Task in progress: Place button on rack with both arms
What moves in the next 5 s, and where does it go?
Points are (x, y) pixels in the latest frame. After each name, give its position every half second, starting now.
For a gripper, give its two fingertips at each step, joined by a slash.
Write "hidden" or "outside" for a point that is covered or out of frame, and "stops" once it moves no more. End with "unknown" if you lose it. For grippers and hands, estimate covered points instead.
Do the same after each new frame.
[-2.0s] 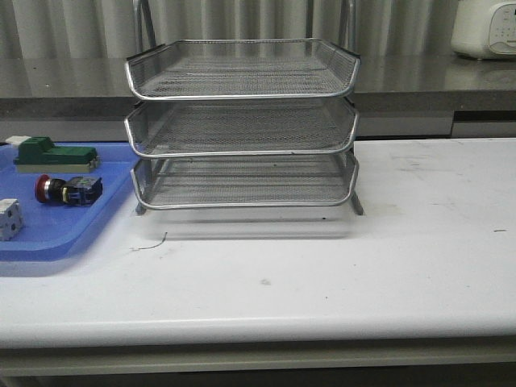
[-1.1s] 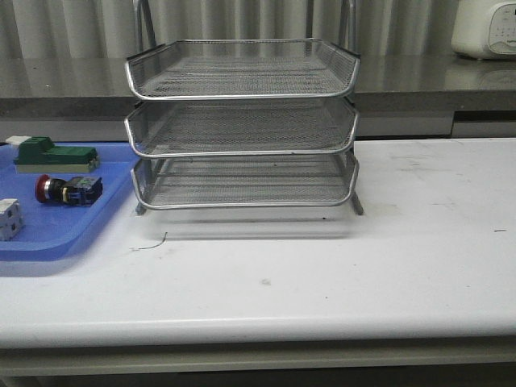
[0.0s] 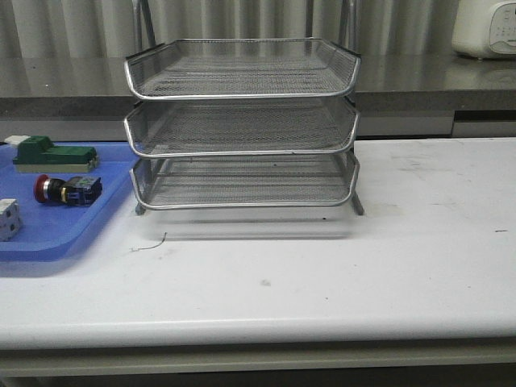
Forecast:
silver wire mesh tray: (242, 125) (242, 125) (242, 125) (242, 125) (242, 125) (242, 125) (242, 125) (241, 123) (241, 124) (241, 129) (240, 138)
robot's right gripper: outside outside outside outside (385, 99)/(425, 128) (345, 119)/(367, 143) (337, 123)/(351, 141) (338, 126)/(343, 133) (344, 126)/(348, 133) (350, 136)/(354, 142) (354, 156)/(358, 162)

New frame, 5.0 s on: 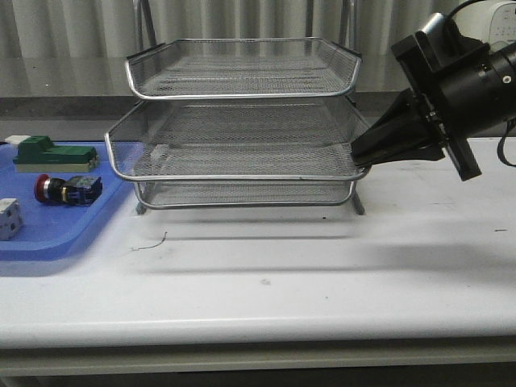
silver wire mesh tray: (239, 138) (238, 147) (239, 151) stops
robot's right gripper: (355, 157)/(359, 163) (364, 173)/(368, 180) (368, 178)/(372, 184) (382, 145)/(404, 177) (503, 25)/(506, 27) outside outside outside stops

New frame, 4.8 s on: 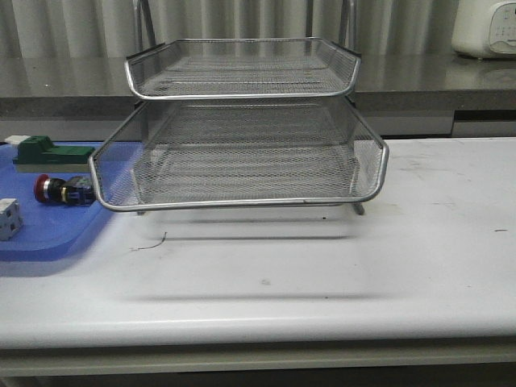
red mushroom push button: (69, 190) (69, 190) (69, 190) (69, 190) (59, 190) (50, 164) (28, 76) hidden hidden (220, 89) (226, 127)
robot's left gripper: outside (15, 131)/(40, 153) (57, 169)/(76, 190) (68, 186)/(86, 206) (71, 190)/(83, 203) (59, 172)/(71, 178) (38, 73)/(52, 76) outside outside (236, 105)/(257, 108) (244, 155)/(263, 162)

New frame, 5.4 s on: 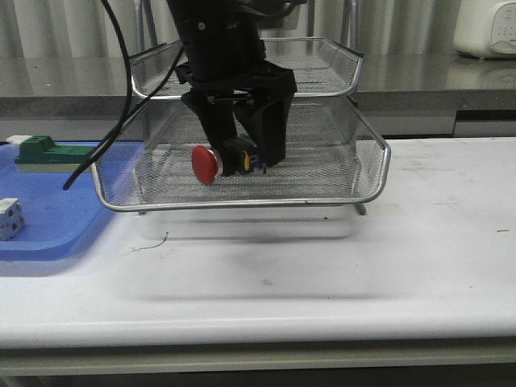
robot's left gripper: (239, 149)/(274, 160) (245, 94)/(264, 97) (134, 56)/(134, 56) outside outside stops
robot's right gripper: outside outside outside outside outside outside outside outside (349, 96)/(349, 96) (216, 260)/(216, 260) (230, 234)/(230, 234)

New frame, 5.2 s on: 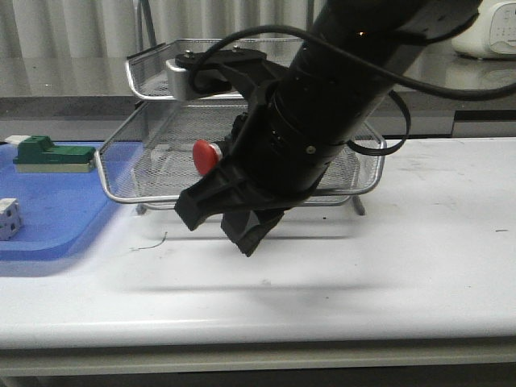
red mushroom push button: (232, 152) (234, 134) (235, 127) stops
silver wire mesh tray: (241, 148) (242, 133) (242, 127) stops
robot's right gripper: (232, 231)/(232, 231) (231, 187)/(231, 187) (237, 181)/(237, 181) (390, 53)/(390, 53) outside outside outside stops

